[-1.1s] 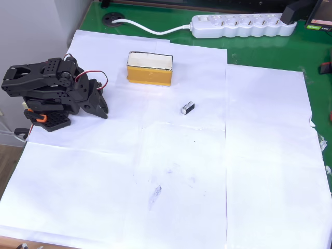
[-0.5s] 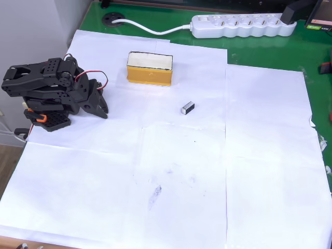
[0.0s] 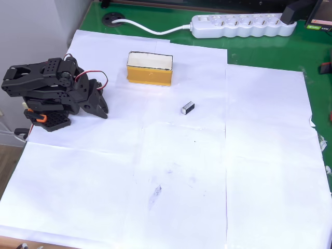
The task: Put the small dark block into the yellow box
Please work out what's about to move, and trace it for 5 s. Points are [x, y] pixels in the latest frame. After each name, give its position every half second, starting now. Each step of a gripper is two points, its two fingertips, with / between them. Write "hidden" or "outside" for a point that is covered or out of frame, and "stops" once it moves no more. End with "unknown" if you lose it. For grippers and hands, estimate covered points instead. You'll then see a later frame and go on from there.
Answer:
black robot gripper: [107, 118]/[108, 113] [106, 114]/[107, 108] [111, 98]/[111, 92] [140, 90]/[139, 84] [166, 94]/[163, 84] [184, 102]/[180, 91] [190, 108]/[184, 97] [191, 110]/[185, 98] [192, 112]/[186, 101] [191, 113]/[186, 104] [191, 110]/[188, 103]

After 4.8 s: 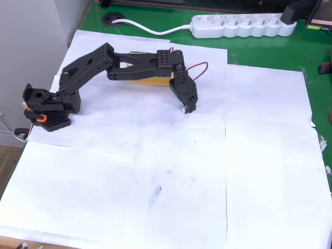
small dark block: [189, 108] [191, 93] [189, 49] [167, 30] hidden hidden hidden hidden hidden hidden hidden
black robot gripper: [190, 112]/[187, 105] [192, 98]/[189, 91] [191, 53]/[188, 46] [167, 36]/[164, 29] [161, 45]/[154, 36] [155, 55]/[145, 43] [152, 57]/[138, 43] [150, 50]/[143, 43] [133, 85]/[134, 80] [116, 116]/[117, 110] [106, 121]/[107, 115]

